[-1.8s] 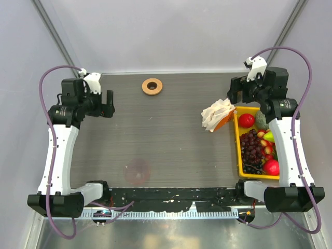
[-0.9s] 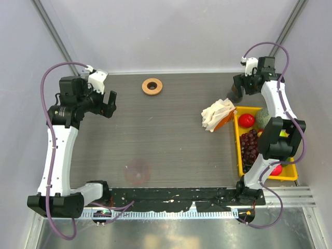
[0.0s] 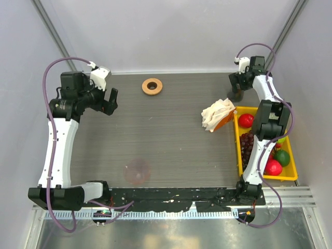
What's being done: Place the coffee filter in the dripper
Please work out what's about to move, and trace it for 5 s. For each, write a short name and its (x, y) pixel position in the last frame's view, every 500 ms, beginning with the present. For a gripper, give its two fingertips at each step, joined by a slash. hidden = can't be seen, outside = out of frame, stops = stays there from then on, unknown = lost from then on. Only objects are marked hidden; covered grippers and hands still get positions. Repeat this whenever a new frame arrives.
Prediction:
glass carafe: (235, 93) (236, 92) (232, 85) (208, 96) (170, 120) (168, 136) (168, 143) stops
robot's left gripper: (99, 97)/(117, 105) (100, 98)/(118, 106) (100, 98)/(118, 106) (99, 98)/(117, 104) (89, 98)/(108, 98) (89, 106)/(108, 108) (88, 109)/(107, 112) (96, 107)/(113, 107) (119, 100)/(126, 90) (135, 93)/(139, 83) (145, 93)/(148, 83)
robot's right gripper: (234, 91)/(248, 86) (231, 88)/(245, 82) (230, 85)/(242, 79) (196, 72)/(206, 62) (166, 119)/(170, 104) (164, 147)/(165, 132) (163, 149)/(164, 131) (159, 140)/(162, 121) (183, 109)/(194, 93) (195, 107)/(209, 92) (201, 99)/(216, 86)

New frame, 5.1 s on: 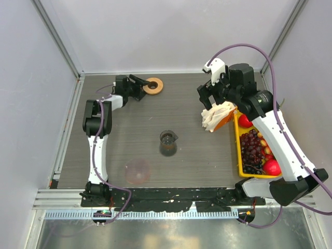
wooden ring holder: (153, 86) (154, 85) (141, 71) (154, 105) (162, 130) (166, 133) (167, 136) stops
robot's left gripper: (146, 92)/(149, 82) (148, 85)/(148, 85) (134, 73)/(134, 72) (147, 115)/(147, 114) (155, 128)/(155, 128) (159, 128)/(159, 128) (159, 132)/(159, 131) (159, 132)/(160, 131) (158, 134)/(161, 129) (155, 136)/(157, 133) (155, 136)/(157, 134)
robot's right gripper: (201, 99)/(216, 86) (201, 100)/(217, 87) (194, 103)/(208, 91) (194, 120)/(205, 108) (199, 131)/(209, 118) (200, 134)/(210, 120) (200, 137)/(210, 124) stops

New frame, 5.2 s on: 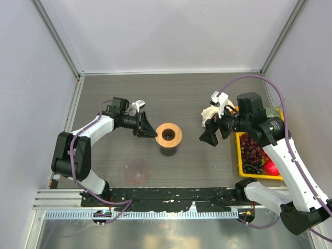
clear pink dripper cone: (137, 172) (137, 172) (137, 172) (136, 172) (140, 156) (150, 129) (161, 125) (164, 127) (166, 127) (167, 127) (167, 124)
robot's left gripper: (156, 136)/(157, 134) (137, 130)/(143, 129) (124, 155)/(128, 166) (129, 160)/(131, 167) (130, 159)/(130, 159) (147, 116)/(147, 116) (153, 122)/(153, 122) (156, 123)/(156, 123) (156, 125)/(156, 125) (158, 124)/(158, 124) (157, 121)/(157, 121)
robot's right gripper: (201, 138)/(211, 125) (201, 138)/(212, 124) (201, 138)/(211, 124) (200, 137)/(210, 125) (200, 135)/(211, 122) (202, 131)/(214, 119) stops

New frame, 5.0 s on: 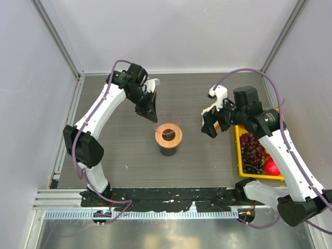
robot's left gripper: (157, 121)/(157, 121) (156, 123)/(156, 123) (150, 122)/(160, 123) (145, 119)/(153, 120) (149, 123)/(155, 123) (152, 124)/(157, 123) (155, 126)/(158, 126) stops
robot's right gripper: (203, 130)/(215, 117) (202, 130)/(214, 118) (199, 129)/(211, 117) (179, 120)/(189, 115) (176, 123)/(182, 120) (178, 126)/(181, 125) (179, 125)/(180, 125) (179, 124)/(179, 124) (178, 124)/(178, 124) (177, 123)/(178, 122) (177, 120)/(178, 119)

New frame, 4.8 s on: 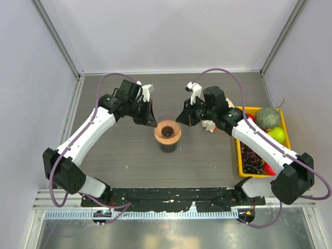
robot's left gripper: (156, 125)/(156, 125) (156, 125)/(156, 125) (156, 125)/(157, 125) (157, 124)/(157, 124) (158, 124)/(158, 124) (158, 123)/(158, 123) (157, 123)/(159, 123) (159, 124)/(161, 124) (155, 127)/(164, 127) stops
robot's right gripper: (178, 121)/(178, 120) (177, 120)/(177, 120) (177, 120)/(177, 120) (177, 119)/(178, 119) (177, 118)/(178, 118) (178, 117)/(178, 117) (178, 116)/(178, 116) (176, 117)/(177, 116) (173, 124)/(179, 120) (172, 128)/(180, 122) (171, 125)/(180, 119)

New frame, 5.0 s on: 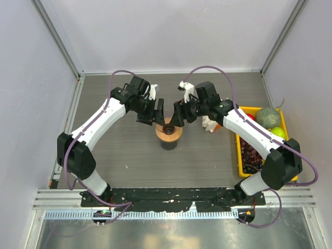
robot's left gripper: (152, 124)/(164, 124) (146, 115)/(160, 116) (140, 98)/(151, 107) (146, 102)/(155, 110) stops
robot's right gripper: (170, 124)/(179, 118) (171, 118)/(181, 110) (210, 98)/(217, 86) (211, 113)/(209, 103) (209, 116)/(205, 108) (209, 115)/(207, 111) (207, 109)/(207, 109) (209, 108)/(208, 108) (213, 109)/(211, 103) (212, 111)/(210, 105) (211, 116)/(210, 111)

